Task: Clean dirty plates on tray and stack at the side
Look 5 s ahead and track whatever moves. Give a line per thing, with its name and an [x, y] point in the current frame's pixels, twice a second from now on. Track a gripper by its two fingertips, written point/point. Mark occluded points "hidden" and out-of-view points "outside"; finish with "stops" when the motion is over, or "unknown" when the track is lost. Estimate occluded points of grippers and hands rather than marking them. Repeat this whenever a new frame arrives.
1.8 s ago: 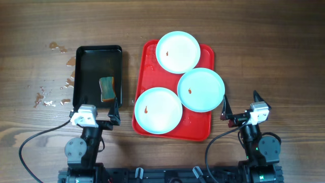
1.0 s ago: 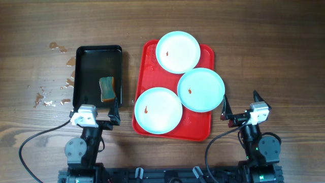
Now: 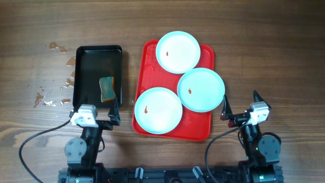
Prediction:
green and orange sponge: [107, 89] [107, 89] [107, 89] [107, 90] [107, 92] [105, 92] [112, 92] [121, 91] [130, 90] [151, 106] [151, 105]
left gripper: [85, 97]/[116, 97] [91, 93]/[119, 97] [102, 84]/[124, 88] [105, 85]/[121, 85] [100, 93]/[113, 91] [99, 94]/[111, 92] [106, 93]/[118, 91] [116, 91]/[127, 90] [125, 90]/[136, 88] [147, 104]/[156, 105] [146, 102]/[155, 105]
right gripper: [225, 95]/[255, 90] [222, 97]/[250, 89] [212, 88]/[234, 79] [194, 86]/[207, 81] [185, 94]/[194, 90] [186, 91]/[194, 87] [184, 96]/[191, 94] [181, 103]/[187, 103] [178, 110]/[183, 111] [178, 109]/[183, 111] [180, 107]/[185, 109]

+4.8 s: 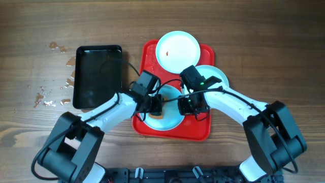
light blue plate: [162, 107] [163, 106] [164, 104] [164, 102] [178, 100] [176, 95] [174, 101] [176, 87] [176, 87] [174, 92] [174, 92]
green and orange sponge: [158, 107] [140, 102] [123, 96] [106, 91] [107, 93] [107, 93] [107, 93] hidden hidden [107, 93] [108, 96]
left gripper: [153, 104]/[162, 107] [136, 100]/[145, 101] [118, 95]/[128, 96] [101, 91]/[111, 90] [99, 89]/[113, 88] [102, 85]/[114, 84] [111, 87]/[121, 86] [114, 87]/[125, 86] [110, 89]/[122, 88] [101, 94]/[114, 93] [101, 95]/[115, 93]
right gripper: [179, 108]/[184, 110] [181, 106]/[186, 108] [182, 103]/[187, 105] [184, 101]/[189, 103] [191, 105]/[196, 107] [189, 103]/[195, 103] [188, 106]/[193, 107] [188, 95]/[194, 93] [189, 95]/[195, 93] [189, 100]/[196, 99] [189, 100]/[196, 99]

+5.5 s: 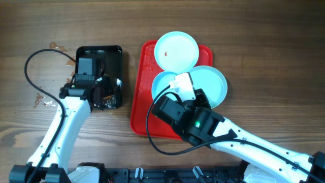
light blue plate: [174, 92] [175, 90] [180, 87] [215, 82] [259, 74] [256, 80] stops
light blue plate: [204, 87] [204, 87] [204, 87] [204, 87] [204, 87] [204, 87] [196, 91] [179, 101] [174, 104] stops
green and orange sponge: [106, 91] [106, 91] [106, 91] [106, 90] [106, 90] [106, 90] [106, 90] [106, 90] [107, 91] [116, 90] [136, 86]
left gripper: [101, 91]/[112, 89] [100, 91]/[111, 90] [100, 91]/[111, 90] [100, 90]/[111, 89] [100, 90]/[111, 89] [100, 90]/[111, 89] [100, 90]/[111, 89] [100, 90]/[111, 89] [101, 91]/[112, 90] [111, 90]/[121, 89] [132, 85]/[141, 85]
right gripper: [189, 100]/[196, 99] [190, 99]/[197, 98] [192, 94]/[198, 93] [230, 88]/[235, 91] [260, 80]/[265, 84] [222, 84]/[227, 87] [215, 90]/[220, 92] [197, 96]/[202, 98] [190, 100]/[196, 102] stops

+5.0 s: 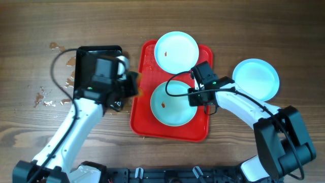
light blue plate: [174, 103] [173, 101] [173, 101] [172, 101] [171, 102] [177, 104] [181, 102] stops
green and orange sponge: [135, 85] [162, 97] [166, 98] [162, 97] [156, 95] [140, 86] [130, 86] [119, 94] [169, 98] [162, 98] [130, 87]
left gripper: [130, 84]/[139, 84] [157, 95]/[166, 97] [161, 96]/[170, 99] [157, 95]/[167, 97] [152, 94]/[162, 97] [136, 86]/[146, 88] [126, 85]/[136, 86] [114, 93]/[124, 94] [164, 96]/[173, 99] [158, 97]/[167, 100] [126, 86]/[136, 88]

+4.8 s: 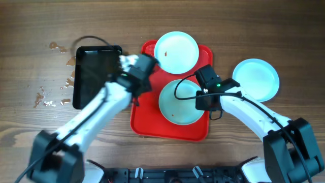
light blue plate: [182, 102] [177, 103] [190, 94] [189, 94] [189, 95] [188, 95] [182, 87] [175, 86] [196, 83] [245, 74] [256, 79]
green and orange sponge: [143, 85] [105, 91] stops
left gripper: [139, 85]/[149, 87] [100, 89]/[111, 89] stops
right gripper: [197, 104]/[203, 106] [193, 102]/[199, 104] [202, 101]/[208, 101] [203, 102]/[209, 103] [204, 103]/[210, 104] [205, 103]/[210, 106] [195, 96]/[201, 95] [187, 95]/[193, 92] [211, 95]/[217, 94] [252, 79]/[260, 79] [228, 63]/[238, 61]

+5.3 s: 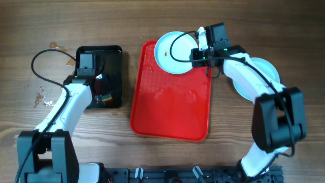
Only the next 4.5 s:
light blue plate: [177, 52] [177, 64] [181, 86] [179, 88] stops
green and orange sponge: [105, 93] [105, 93] [105, 93] [105, 92] [106, 92] [106, 90] [108, 86] [127, 86] [156, 89] [173, 90]
left gripper: [99, 90]/[113, 89] [99, 90]/[113, 89] [99, 90]/[113, 89] [99, 90]/[113, 89] [101, 91]/[112, 90] [101, 90]/[112, 88] [103, 86]/[113, 84] [122, 85]/[132, 85] [151, 88]/[161, 89] [169, 89]/[178, 92]
right gripper: [192, 57]/[198, 59] [194, 64]/[200, 66] [199, 76]/[206, 77] [199, 73]/[207, 72] [201, 76]/[209, 75] [200, 79]/[208, 79] [198, 85]/[205, 87] [196, 88]/[202, 90] stops

